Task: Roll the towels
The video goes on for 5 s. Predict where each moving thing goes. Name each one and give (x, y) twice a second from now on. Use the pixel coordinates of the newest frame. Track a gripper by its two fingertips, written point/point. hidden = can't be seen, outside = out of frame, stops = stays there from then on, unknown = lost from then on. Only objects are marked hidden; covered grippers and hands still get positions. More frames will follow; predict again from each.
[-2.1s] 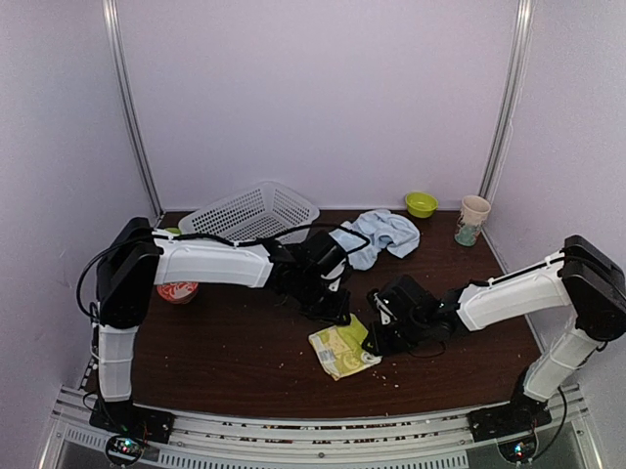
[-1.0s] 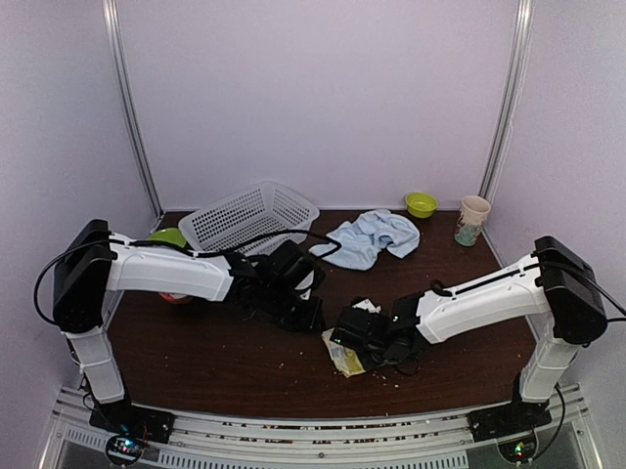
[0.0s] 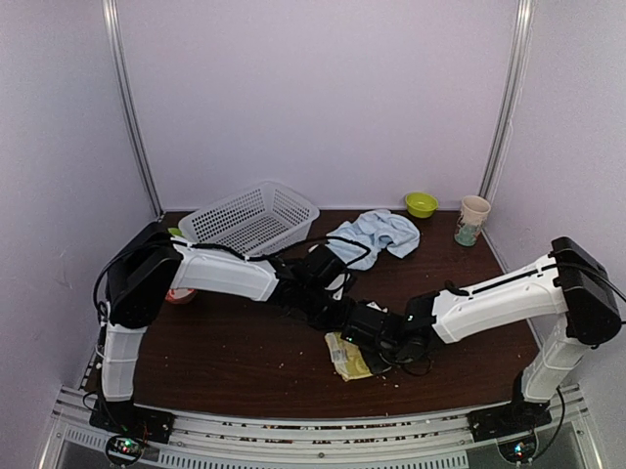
robot's left gripper: (355, 330)/(356, 330) (355, 332)/(355, 332) (354, 332)/(355, 332) (354, 332)/(355, 332) (354, 332)/(355, 332) (354, 332)/(354, 332) (329, 332)/(340, 333) (316, 333)/(327, 333) (323, 343)/(327, 343) stops
robot's right gripper: (373, 353)/(382, 348) (363, 351)/(387, 342) (369, 370)/(394, 361) (365, 362)/(394, 354) (373, 348)/(394, 355) (373, 351)/(375, 352) (370, 349)/(373, 348) (366, 351)/(370, 349) (363, 351)/(367, 350) (351, 354)/(366, 346) (341, 357)/(358, 348)

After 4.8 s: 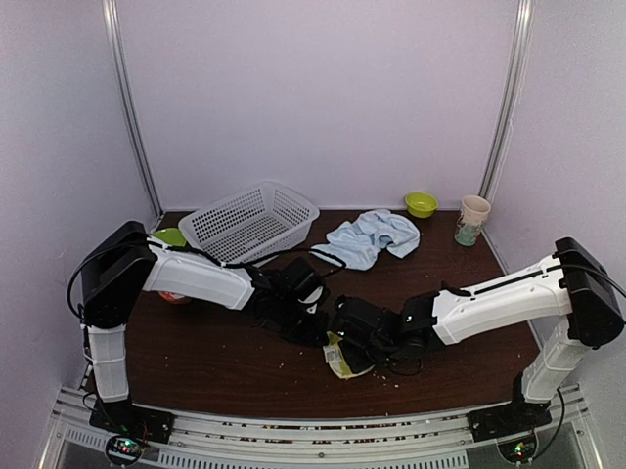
yellow-green patterned towel: (348, 352) (347, 352) (342, 351) (338, 350) (333, 350) (333, 351) stops
robot's left gripper: (325, 343)/(327, 343) (326, 342)/(327, 343) (323, 341)/(324, 341) (320, 333)/(322, 333) (317, 328)/(318, 328) (309, 336)/(310, 336) (303, 344)/(307, 345) (295, 337)/(309, 338) (299, 338)/(309, 340) (301, 342)/(309, 343) (305, 345)/(307, 345)
robot's right gripper: (343, 354)/(361, 345) (338, 362)/(356, 352) (328, 366)/(350, 355) (321, 366)/(345, 355) (323, 368)/(347, 357) (327, 368)/(351, 356) (327, 367)/(352, 353) (325, 365)/(352, 351) (328, 353)/(347, 345) (328, 355)/(345, 348) (322, 358)/(336, 352)

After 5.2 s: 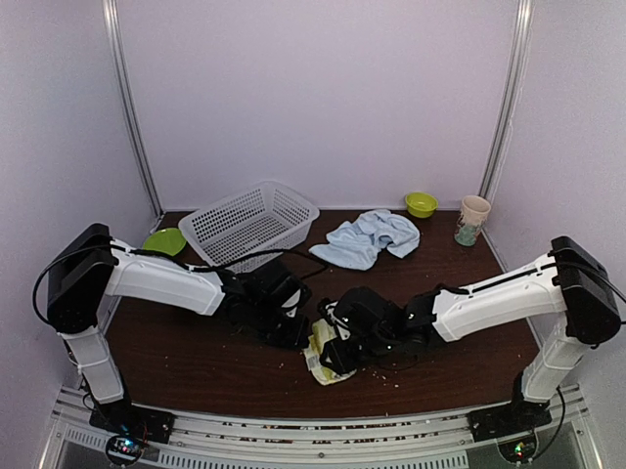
robot's left gripper: (306, 345)/(308, 345) (302, 343)/(303, 343) (307, 328)/(308, 328) (316, 330)/(317, 330) (318, 339)/(318, 339) (317, 340)/(317, 340) (311, 345)/(311, 345) (299, 355)/(300, 355) (299, 355)/(299, 355) (294, 353)/(294, 353) (273, 341)/(293, 344)
robot's right gripper: (320, 363)/(334, 356) (312, 369)/(326, 363) (308, 369)/(324, 362) (308, 369)/(326, 362) (314, 367)/(337, 359) (326, 351)/(346, 345) (325, 372)/(340, 365) (319, 373)/(343, 361) (323, 350)/(351, 342) (325, 354)/(351, 351) (325, 353)/(353, 351)

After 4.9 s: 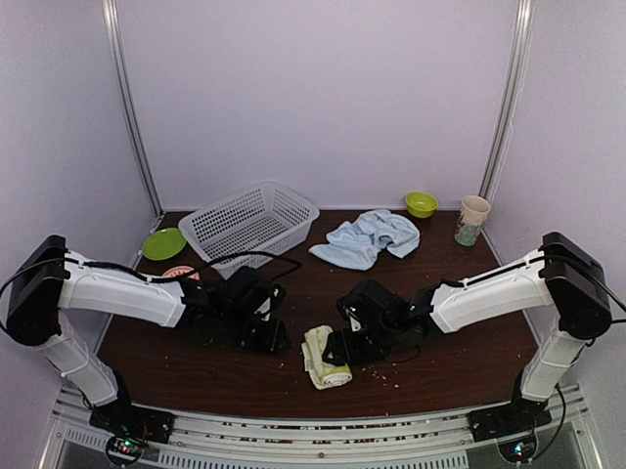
yellow-green patterned towel: (326, 359) (326, 359) (327, 359) (328, 359) (322, 350) (310, 334) (278, 288) (232, 219) (233, 229) (236, 244) (236, 249)
robot's left gripper: (280, 345)/(291, 346) (284, 325)/(321, 328) (291, 358)/(333, 347) (304, 367)/(343, 354) (326, 367)/(340, 362) (329, 363)/(334, 362) (234, 247)/(239, 246) (220, 209)/(224, 211) (230, 215)/(232, 218) (233, 245)/(235, 247) (234, 253)/(235, 256)
robot's right gripper: (324, 357)/(351, 354) (353, 320)/(381, 321) (386, 334)/(412, 335) (396, 333)/(421, 335) (400, 332)/(424, 335) (404, 332)/(427, 334) (400, 337)/(425, 337) (398, 340)/(423, 338) (393, 343)/(419, 341) (387, 347)/(414, 345) (383, 346)/(410, 344)

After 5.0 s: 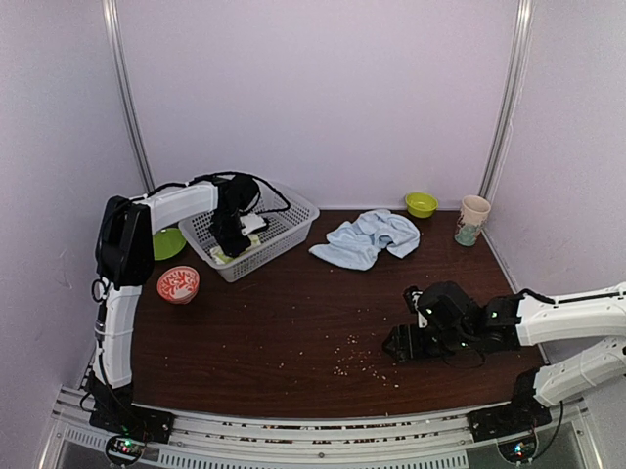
light blue towel: (370, 238) (370, 238) (370, 238) (370, 238) (370, 238) (368, 239) (367, 239) (376, 228) (381, 253) (382, 292) (383, 292)
robot's left gripper: (233, 253)/(235, 256) (238, 259)/(242, 265) (231, 253)/(242, 270) (225, 234)/(240, 253) (217, 198)/(242, 206) (241, 272)/(266, 283) (247, 297)/(272, 306) (251, 293)/(276, 303) (249, 276)/(275, 283) (283, 294)/(308, 310) (300, 301)/(324, 319)
robot's right gripper: (383, 346)/(410, 344) (381, 345)/(408, 342) (381, 344)/(408, 341) (380, 341)/(407, 339) (397, 293)/(424, 297) (395, 225)/(413, 242) (390, 230)/(404, 247) (403, 212)/(403, 212) (423, 204)/(424, 205) (414, 278)/(415, 279) (426, 261)/(428, 262)

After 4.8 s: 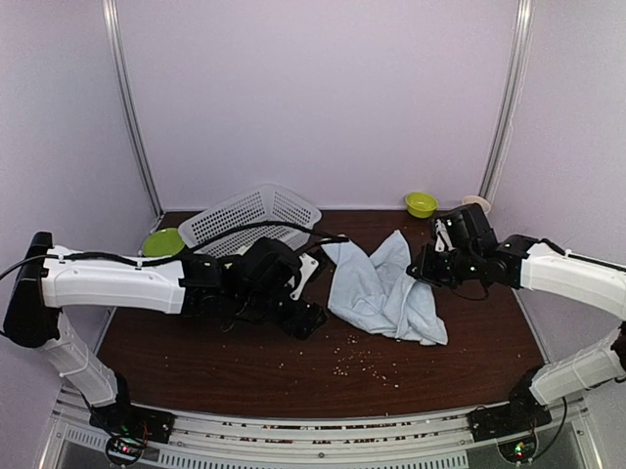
light blue towel: (382, 292) (383, 293) (383, 293) (383, 293) (382, 290) (391, 273) (409, 272) (405, 324) (404, 339) (401, 339) (330, 238)
robot's left gripper: (301, 302)/(325, 319) (292, 314)/(316, 331) (295, 317)/(318, 334) (293, 321)/(316, 339) (292, 321)/(315, 338) (223, 254)/(253, 262) (226, 273)/(257, 285) (307, 269)/(335, 282) (308, 266)/(332, 275) (319, 284)/(319, 284) (212, 172)/(212, 172)
robot's right gripper: (410, 270)/(411, 270) (427, 259)/(445, 269) (422, 300)/(442, 310) (422, 311)/(437, 323) (426, 309)/(426, 309) (370, 112)/(370, 113) (492, 193)/(493, 193) (484, 242)/(485, 242) (479, 262)/(480, 262) (478, 259)/(478, 259) (480, 177)/(481, 177)

